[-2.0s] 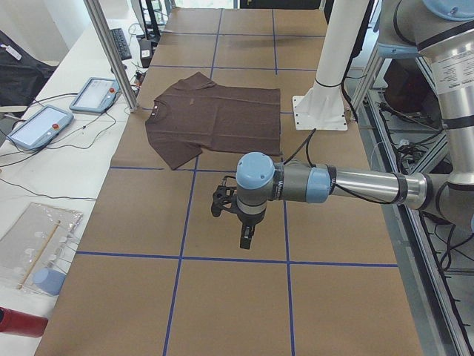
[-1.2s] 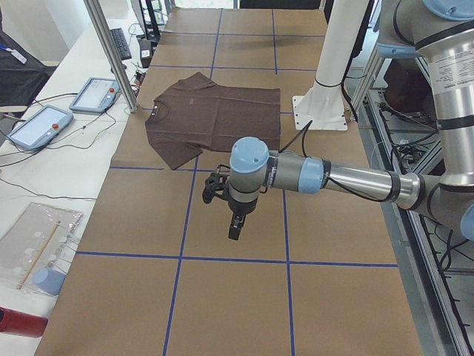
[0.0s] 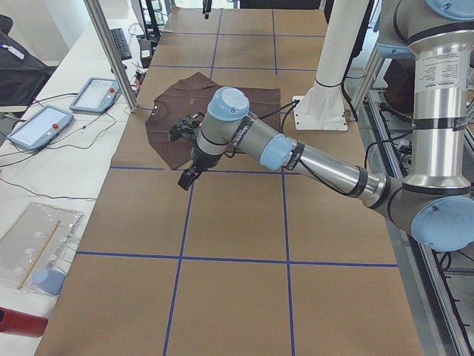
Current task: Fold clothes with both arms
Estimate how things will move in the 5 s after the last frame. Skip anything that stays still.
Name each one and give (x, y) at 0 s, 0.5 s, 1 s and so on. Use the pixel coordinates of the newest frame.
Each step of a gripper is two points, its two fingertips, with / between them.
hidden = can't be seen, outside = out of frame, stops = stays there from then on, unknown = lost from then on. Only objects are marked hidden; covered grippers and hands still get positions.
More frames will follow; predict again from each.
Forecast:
robot's right gripper: (204, 23)/(202, 18) (194, 53)/(194, 48) (196, 67)/(197, 62) (197, 70)/(198, 65) (198, 72)/(199, 67) (198, 73)/(199, 68) (199, 73)/(199, 69) (199, 74)/(199, 69) (199, 73)/(199, 72) (195, 72)/(195, 72) (191, 71)/(191, 71)

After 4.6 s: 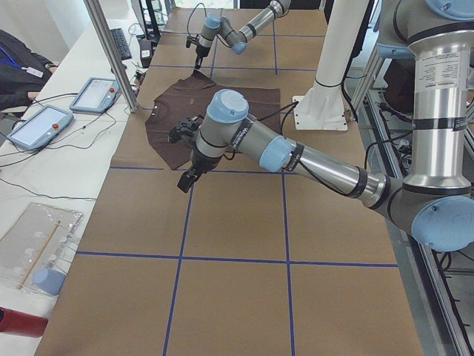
robot's left gripper: (184, 191)/(202, 173) (184, 191)/(202, 173) (185, 191)/(203, 173) (177, 177)/(197, 162) (170, 161)/(184, 144) (170, 157)/(175, 143) (162, 164)/(165, 155) (165, 169)/(168, 161) (171, 169)/(173, 162) (172, 170)/(174, 164) (173, 165)/(173, 164)
robot's right gripper: (195, 72)/(195, 72) (189, 74)/(189, 74) (188, 82)/(188, 82) (188, 81)/(190, 75) (191, 59)/(192, 51) (195, 48)/(195, 41) stops

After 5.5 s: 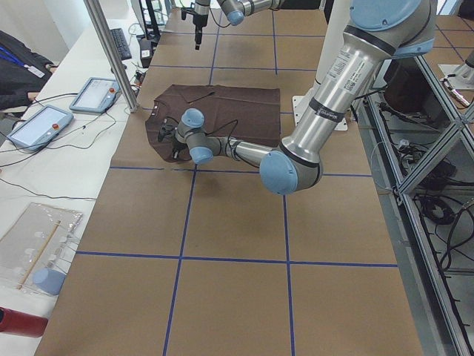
robot's left gripper: (174, 150)/(174, 150) (183, 127)/(183, 127) (185, 126)/(185, 124) (189, 129)/(191, 115) (206, 125)/(209, 110) (233, 136)/(235, 120) (259, 146)/(260, 131) (273, 150)/(273, 140) (275, 156)/(274, 147) stops
robot's right gripper: (197, 49)/(196, 41) (197, 49)/(196, 41) (197, 50)/(197, 42) (201, 53)/(201, 45) (227, 65)/(229, 59) (255, 74)/(259, 68) (267, 76)/(270, 69) stops

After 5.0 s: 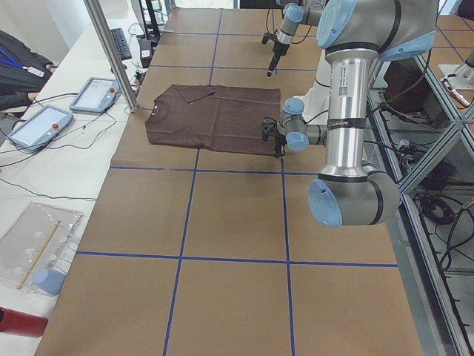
dark brown T-shirt: (215, 119) (215, 119) (215, 118) (215, 118) (215, 118) (215, 118) (215, 118) (215, 117) (214, 116) (221, 115) (235, 114)
robot's left gripper: (276, 157)/(276, 150) (276, 153)/(276, 153) (276, 150)/(276, 150) (276, 146)/(276, 146) (277, 145)/(277, 145) (277, 144)/(277, 144) (277, 143)/(277, 143) (277, 143)/(277, 143) (277, 143)/(277, 142) (285, 122)/(285, 122) (301, 96)/(301, 96)
robot's right gripper: (268, 76)/(271, 70) (269, 76)/(272, 70) (274, 80)/(276, 75) (276, 86)/(278, 80) (277, 89)/(279, 83) (278, 90)/(280, 84) (278, 91)/(280, 85) (277, 90)/(278, 87) (277, 88)/(277, 88) (279, 70)/(279, 70) (287, 44)/(287, 44)

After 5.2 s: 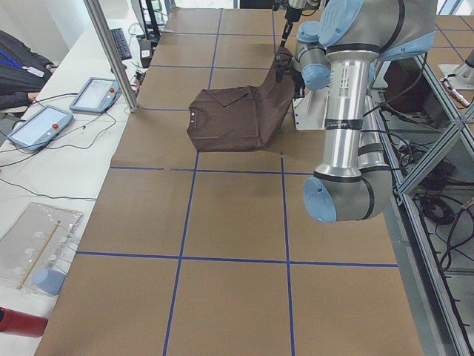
dark brown T-shirt: (240, 113) (235, 115) (230, 117) (226, 119) stops
robot's left gripper: (297, 98)/(297, 97) (262, 105)/(262, 105) (233, 115)/(233, 114) (212, 133)/(212, 133) (207, 141)/(207, 141) (207, 144)/(207, 144) (207, 145)/(207, 144) (206, 146)/(206, 142) (214, 144)/(218, 131) (242, 147)/(243, 133) (256, 147)/(256, 139)
robot's right gripper: (283, 44)/(283, 44) (254, 49)/(254, 49) (225, 64)/(225, 64) (213, 74)/(213, 74) (210, 79)/(210, 79) (210, 80)/(210, 80) (210, 80)/(210, 80) (209, 81)/(210, 79) (207, 79)/(210, 69) stops

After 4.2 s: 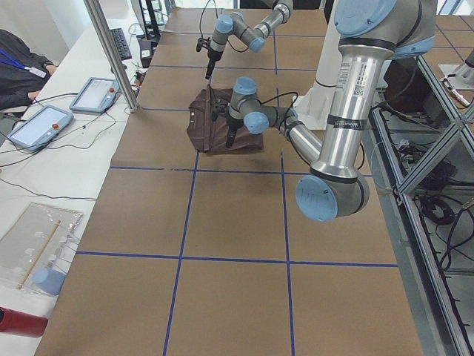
dark brown T-shirt: (226, 120) (226, 120) (226, 120) (226, 120) (226, 120) (220, 124) (210, 130) (199, 135) (187, 141) stops
robot's left gripper: (226, 147)/(230, 132) (251, 147)/(252, 136) (258, 148)/(258, 141) (259, 149)/(259, 143) (259, 146)/(259, 146) (237, 152)/(237, 151) (193, 160)/(193, 159) (150, 161)/(151, 161) (146, 164)/(149, 159) (156, 163)/(165, 149) (157, 163)/(166, 149)
robot's right gripper: (207, 78)/(210, 68) (207, 78)/(210, 68) (207, 78)/(210, 68) (207, 78)/(210, 68) (207, 78)/(210, 68) (207, 78)/(210, 68) (207, 78)/(210, 68) (207, 77)/(210, 68) (207, 78)/(210, 69) (199, 91)/(204, 83) (200, 105)/(203, 100)

